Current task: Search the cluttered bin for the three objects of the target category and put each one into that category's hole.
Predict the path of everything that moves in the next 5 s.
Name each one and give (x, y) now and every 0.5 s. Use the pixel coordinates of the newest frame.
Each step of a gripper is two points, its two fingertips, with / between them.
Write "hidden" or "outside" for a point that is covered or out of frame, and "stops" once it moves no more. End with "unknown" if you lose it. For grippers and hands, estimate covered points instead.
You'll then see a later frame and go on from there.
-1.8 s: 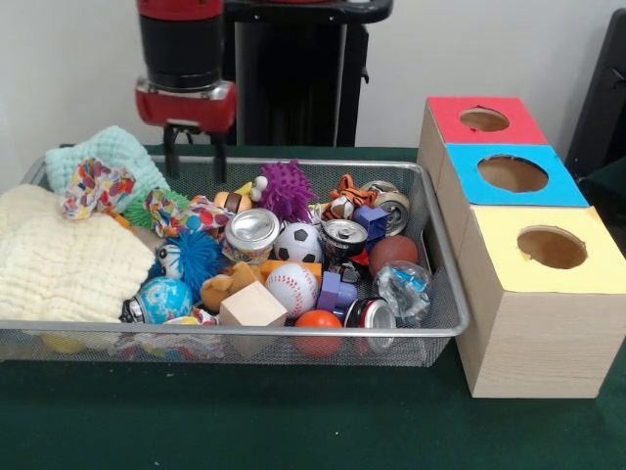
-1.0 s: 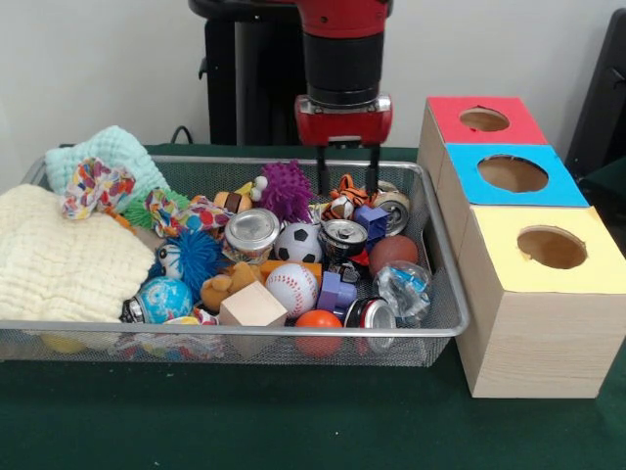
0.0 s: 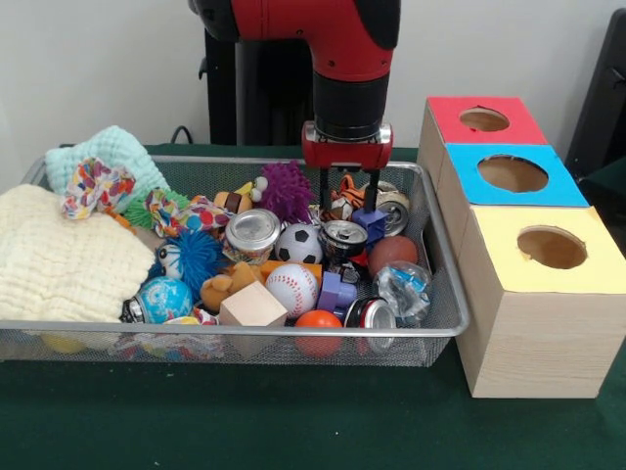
gripper: (359, 211)/(327, 210) (367, 223)/(334, 222) (383, 238)/(348, 236) (381, 260)/(345, 258) (381, 276)/(345, 273) (397, 277)/(362, 270) (415, 279)/(382, 268) (414, 281)/(381, 268) (394, 291)/(363, 278) (372, 304)/(343, 290) (382, 307)/(353, 295)

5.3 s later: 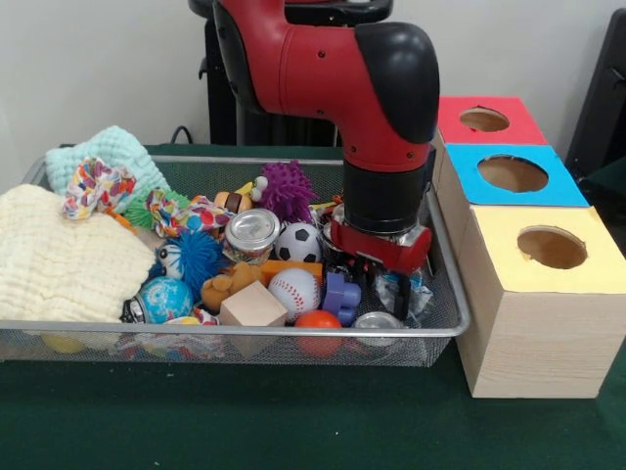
crushed clear plastic bottle: (404, 296) (405, 295) (407, 292) (408, 290) (409, 289) (410, 287) (413, 282) (418, 273) (426, 263) (438, 259) (436, 252)
gripper: (388, 313)/(357, 301) (396, 318)/(365, 306) (399, 313)/(367, 302) (401, 310)/(369, 300) (403, 308)/(371, 297) (403, 307)/(372, 296) (405, 303)/(374, 291) (414, 286)/(382, 275) (427, 264)/(395, 253) (415, 252)/(408, 249) (416, 252)/(408, 249)

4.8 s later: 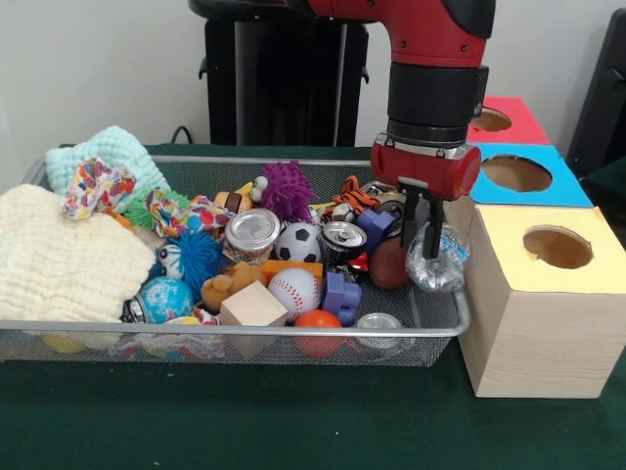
crushed clear plastic bottle: (437, 258) (435, 243) (442, 204) (456, 164) (469, 137) (497, 124) (480, 143) (462, 160) (475, 158) (486, 156) (487, 156)
gripper: (416, 252)/(408, 249) (415, 244)/(407, 241) (430, 192)/(424, 191) (461, 137)/(459, 137) (468, 110)/(466, 110) (502, 97)/(500, 96) (485, 116)/(483, 115) (458, 137)/(456, 136) (486, 132)/(486, 132) (504, 132)/(504, 132) (504, 132)/(504, 132)

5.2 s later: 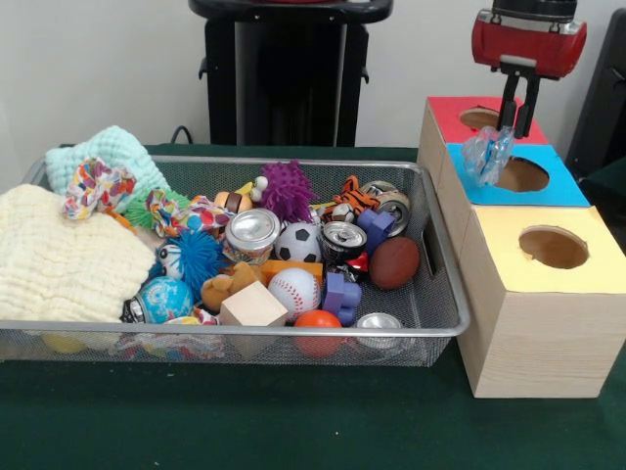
crushed clear plastic bottle: (487, 156) (477, 157) (475, 168) (474, 169) (473, 169) (482, 171) (493, 172) (495, 172) (492, 173) (493, 173) (501, 174)
gripper: (504, 132)/(504, 132) (526, 138)/(488, 130) (524, 145)/(484, 138) (521, 147)/(481, 140) (519, 147)/(480, 140) (510, 146)/(490, 142) (512, 144)/(512, 144) (516, 145)/(516, 145) (506, 147)/(506, 147) (509, 149)/(509, 149) (519, 150)/(519, 150)

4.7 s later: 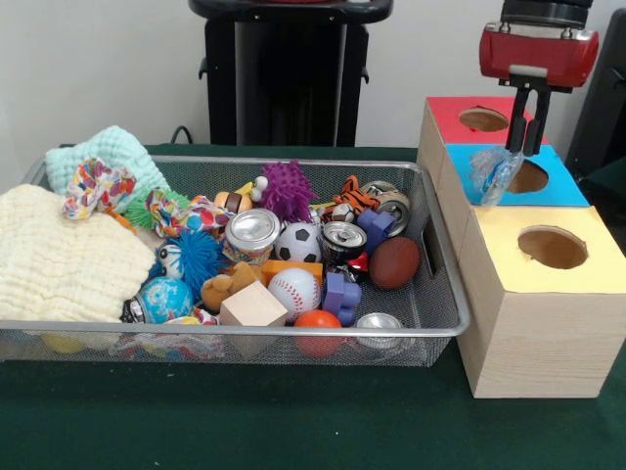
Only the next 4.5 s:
crushed clear plastic bottle: (495, 173) (505, 175) (502, 184) stops
gripper: (514, 150)/(514, 150) (528, 153)/(528, 153) (509, 171)/(509, 171) (486, 174)/(486, 174) (487, 178)/(487, 178) (524, 175)/(490, 170) (515, 174)/(489, 169) (497, 168)/(497, 168) (503, 156)/(503, 156) (519, 98)/(519, 98)

